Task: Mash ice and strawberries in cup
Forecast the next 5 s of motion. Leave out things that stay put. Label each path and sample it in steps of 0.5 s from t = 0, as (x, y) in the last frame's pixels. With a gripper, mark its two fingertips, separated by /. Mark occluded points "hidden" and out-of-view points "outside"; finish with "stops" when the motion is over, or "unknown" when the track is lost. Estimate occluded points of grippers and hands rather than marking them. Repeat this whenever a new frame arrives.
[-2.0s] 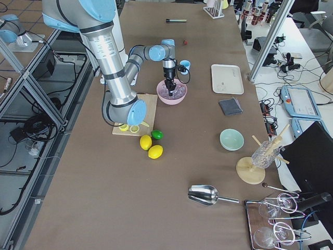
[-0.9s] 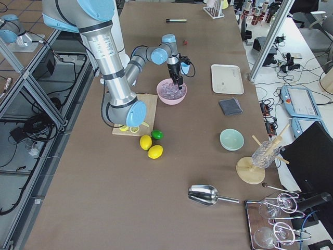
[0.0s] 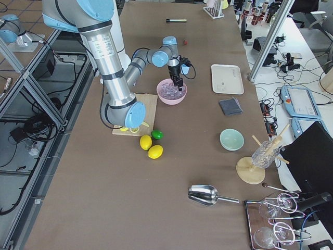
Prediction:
clear ice cube: (174, 93) (174, 93) (174, 93) (174, 93) (175, 90) (176, 88) (178, 78) (184, 64) (187, 60) (187, 60) (185, 63)
robot's right gripper: (176, 87)/(180, 91) (173, 88)/(178, 93) (171, 89)/(175, 93) (171, 90)/(174, 93) (172, 90)/(174, 91) (174, 87)/(175, 89) (176, 77)/(177, 79) (182, 62)/(183, 64) (186, 56)/(186, 58) (185, 57)/(186, 59) (184, 62)/(185, 63)

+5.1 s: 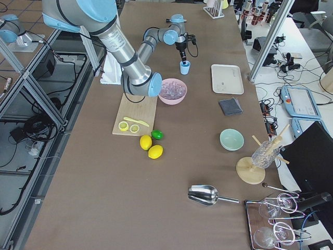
robot's right gripper: (184, 62)/(184, 64) (183, 62)/(184, 64) (182, 60)/(183, 63) (180, 58)/(183, 64) (179, 68)/(182, 76) (177, 79)/(178, 87) (172, 84)/(173, 92) (168, 87)/(169, 94) (168, 88)/(169, 94) (169, 88)/(169, 93) (169, 91)/(169, 95)

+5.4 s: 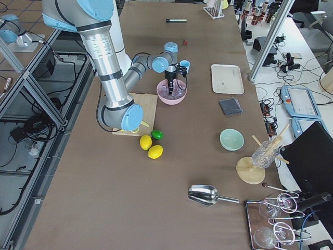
clear ice cube: (171, 94) (175, 84) (179, 74) (184, 66) (188, 60) hidden hidden hidden hidden hidden hidden
robot's right gripper: (170, 92)/(170, 95) (173, 86)/(173, 89) (178, 72)/(179, 75) (188, 58)/(188, 60) (187, 58)/(187, 60) (186, 60)/(186, 62) (185, 57)/(185, 63) (180, 65)/(180, 73) (171, 81)/(172, 88) (163, 85)/(164, 90) (162, 88)/(165, 92)

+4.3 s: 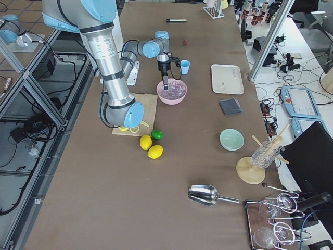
robot's right gripper: (165, 84)/(166, 90) (162, 87)/(164, 91) (162, 90)/(165, 94) (161, 93)/(165, 96) (164, 92)/(167, 95) (165, 93)/(168, 96) (165, 94)/(167, 96) (168, 93)/(170, 95) (178, 86)/(180, 89) (181, 86)/(182, 89) (181, 86)/(182, 89)

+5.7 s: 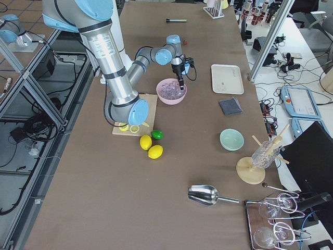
clear ice cube: (182, 92) (182, 92) (182, 90) (182, 88) (184, 78) (185, 64) hidden hidden hidden hidden hidden
robot's right gripper: (181, 86)/(182, 90) (181, 88)/(182, 92) (180, 88)/(181, 91) (181, 86)/(181, 88) (183, 77)/(183, 78) (185, 63)/(185, 65) (183, 56)/(183, 58) (185, 58)/(185, 60) (185, 61)/(185, 63) (186, 58)/(187, 64) (194, 65)/(197, 75)

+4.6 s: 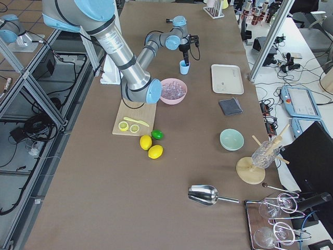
robot's left gripper: outside outside (191, 8)/(192, 11) (191, 14)/(193, 18) (190, 25)/(191, 30) (186, 30)/(186, 35) (183, 37)/(182, 43) (185, 40)/(183, 45) stops
robot's right gripper: (187, 58)/(188, 65) (196, 67)/(199, 77) (208, 84)/(215, 95) (207, 110)/(217, 123) (192, 133)/(200, 148) (191, 133)/(200, 148) (188, 135)/(196, 150) stops

